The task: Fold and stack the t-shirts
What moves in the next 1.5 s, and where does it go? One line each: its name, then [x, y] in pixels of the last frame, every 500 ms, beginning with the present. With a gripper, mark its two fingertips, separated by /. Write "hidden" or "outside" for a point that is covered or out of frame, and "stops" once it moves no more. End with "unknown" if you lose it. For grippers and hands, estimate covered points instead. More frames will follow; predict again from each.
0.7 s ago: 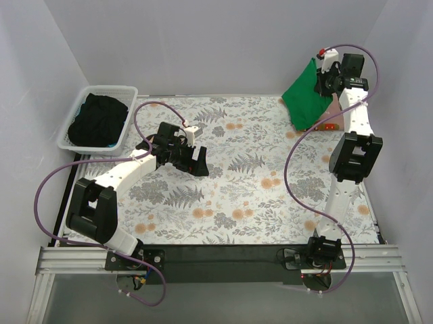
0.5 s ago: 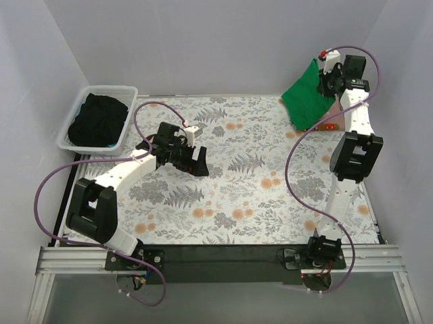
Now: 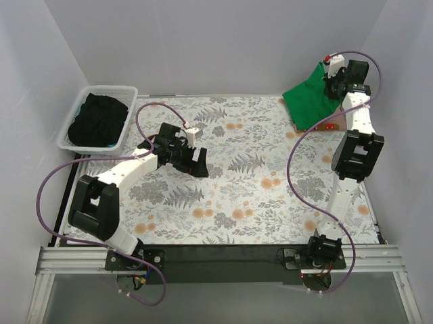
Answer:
green t-shirt: [311, 101] [317, 109] stops
robot's left gripper: [193, 169]/[208, 175] [191, 170]/[207, 175] [187, 159]/[204, 164] [165, 157]/[183, 158]
robot's right gripper: [327, 91]/[327, 91] [324, 93]/[344, 85] [314, 86]/[334, 79] [279, 149]/[295, 144]

